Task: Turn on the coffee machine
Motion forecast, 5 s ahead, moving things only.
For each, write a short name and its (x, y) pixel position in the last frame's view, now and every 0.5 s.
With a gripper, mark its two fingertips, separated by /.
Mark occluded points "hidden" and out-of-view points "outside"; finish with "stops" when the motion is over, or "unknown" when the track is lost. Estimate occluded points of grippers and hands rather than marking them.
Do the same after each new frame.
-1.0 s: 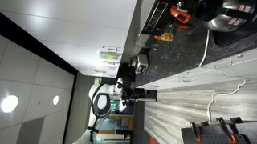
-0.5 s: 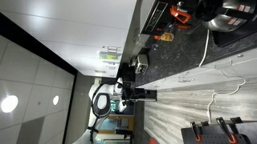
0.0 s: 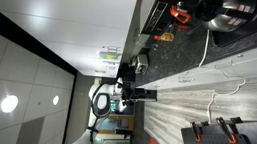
gripper: (150, 93)/(145, 97) (149, 88)/(145, 92) (148, 79)/(145, 83) (149, 68)/(146, 76) (149, 65)/(146, 74) (147, 61)/(144, 71) (153, 46)/(151, 54) (158, 40)/(157, 42) (158, 40)/(157, 40) (161, 36)/(161, 36) (161, 35)/(161, 35)

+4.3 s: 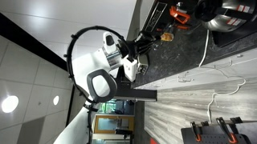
gripper: (160, 37)/(160, 37) (161, 35)/(161, 35) (161, 33)/(161, 34) (161, 31)/(161, 32) (161, 31)/(161, 31) (161, 31)/(161, 31) (160, 30)/(160, 30) (159, 30)/(159, 31) (153, 43)/(153, 44) (154, 57)/(154, 57) (152, 60)/(152, 60)

